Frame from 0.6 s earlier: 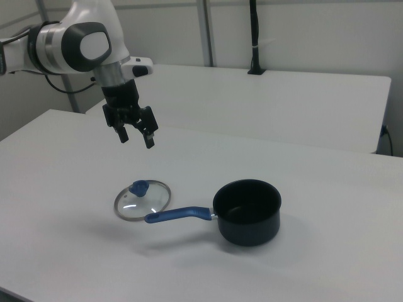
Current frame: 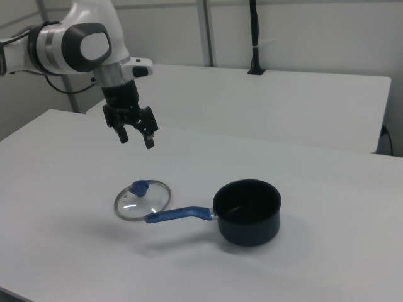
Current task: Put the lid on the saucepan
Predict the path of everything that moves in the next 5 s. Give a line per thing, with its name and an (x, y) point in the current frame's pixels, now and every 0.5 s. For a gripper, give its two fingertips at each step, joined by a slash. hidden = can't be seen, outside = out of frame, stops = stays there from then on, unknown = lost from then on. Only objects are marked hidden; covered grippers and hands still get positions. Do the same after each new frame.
glass lid with blue knob: (142, 199) (142, 199) (142, 199) (142, 199) (142, 199) (139, 199) (162, 186) (185, 173) (208, 173) (233, 189) (240, 195)
gripper: (151, 147)/(127, 143) (153, 158)/(127, 156) (153, 177)/(128, 174) (152, 186)/(128, 181) (150, 192)/(128, 187) (146, 195)/(130, 192) (145, 182)/(130, 179) (169, 152)/(154, 150) (229, 174)/(210, 170) (246, 188)/(228, 184) (250, 188)/(231, 183)

